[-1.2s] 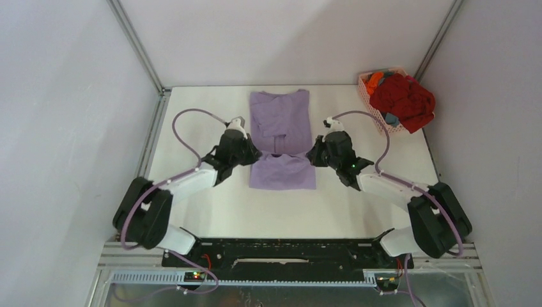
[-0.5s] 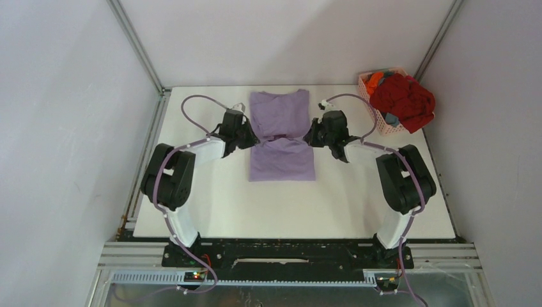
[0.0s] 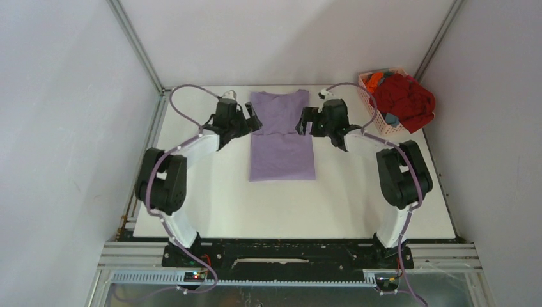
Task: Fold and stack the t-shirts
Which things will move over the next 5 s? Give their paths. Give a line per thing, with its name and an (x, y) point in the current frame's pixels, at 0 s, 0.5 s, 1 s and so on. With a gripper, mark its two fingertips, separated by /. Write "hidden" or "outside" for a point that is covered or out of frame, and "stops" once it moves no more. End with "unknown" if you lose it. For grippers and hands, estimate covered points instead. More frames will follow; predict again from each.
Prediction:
purple t-shirt: (281, 137) (281, 137) (281, 137) (281, 137) (284, 150) (286, 166) (289, 179) (287, 164) (285, 149) (286, 145) (286, 140)
robot's left gripper: (241, 131)/(261, 124) (236, 176)/(256, 170) (242, 178)/(255, 174) (254, 176)/(254, 176) (254, 176)/(254, 176) (255, 210)/(255, 210) (257, 217)/(257, 217) (254, 171)/(254, 171) (252, 133)/(252, 133) (260, 113)/(260, 113) (257, 112)/(267, 108)
robot's right gripper: (296, 128)/(316, 128) (307, 167)/(328, 169) (309, 172)/(326, 176) (310, 172)/(319, 175) (310, 177)/(310, 177) (315, 214)/(315, 214) (318, 222)/(318, 222) (320, 177)/(320, 177) (318, 142)/(318, 142) (320, 129)/(320, 129) (314, 123)/(323, 127)

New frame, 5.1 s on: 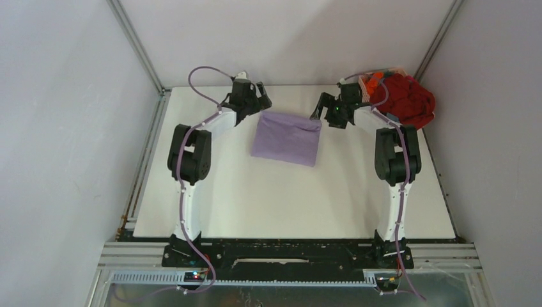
purple t-shirt: (286, 138) (286, 138) (287, 138) (289, 150) (290, 153) (292, 152) (274, 140) (243, 123) (210, 109) (197, 106) (196, 107)
robot's left gripper: (253, 110)/(271, 103) (268, 114)/(285, 107) (272, 116)/(287, 107) (258, 129)/(276, 120) (244, 144)/(263, 136) (265, 152)/(266, 152) (253, 133)/(253, 133) (212, 102)/(212, 102) (186, 92)/(186, 92) (171, 84)/(190, 91) (189, 72)/(214, 67)
robot's right gripper: (311, 118)/(329, 124) (297, 121)/(313, 127) (296, 113)/(308, 123) (301, 122)/(316, 131) (328, 161)/(348, 168) (339, 161)/(359, 168) (345, 160)/(365, 168) (354, 160)/(374, 170) (357, 160)/(378, 171) (357, 160)/(378, 171) (352, 162)/(373, 171)

